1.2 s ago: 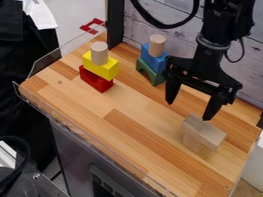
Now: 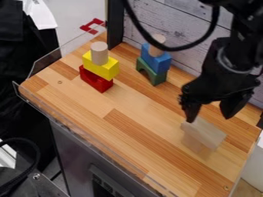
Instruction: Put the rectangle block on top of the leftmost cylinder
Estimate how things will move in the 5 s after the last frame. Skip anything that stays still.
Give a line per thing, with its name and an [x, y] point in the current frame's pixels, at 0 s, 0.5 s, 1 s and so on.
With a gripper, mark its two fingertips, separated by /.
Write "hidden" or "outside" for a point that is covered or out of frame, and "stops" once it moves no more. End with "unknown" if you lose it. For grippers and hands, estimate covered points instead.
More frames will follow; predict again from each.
rectangular natural wood block: [203, 132] [203, 132] [203, 132] [204, 132] [205, 130] [206, 126] [192, 100] [144, 66] [102, 44] [93, 36] [98, 43]
black robot gripper: [190, 122]/[227, 118] [201, 135]/[231, 121] [196, 142]/[221, 124] [196, 138]/[217, 119] [195, 136]/[214, 119] [193, 132]/[211, 119] [179, 106]/[198, 94] [131, 72]/[152, 61] [90, 50]/[110, 39] [80, 43]/[98, 32] [85, 49]/[104, 38]

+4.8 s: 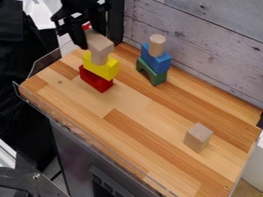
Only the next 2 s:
black robot gripper: [84, 49]/[101, 38] [87, 50]/[107, 39] [84, 38]/[109, 28] [89, 34]/[120, 26] [130, 66]/[167, 70]

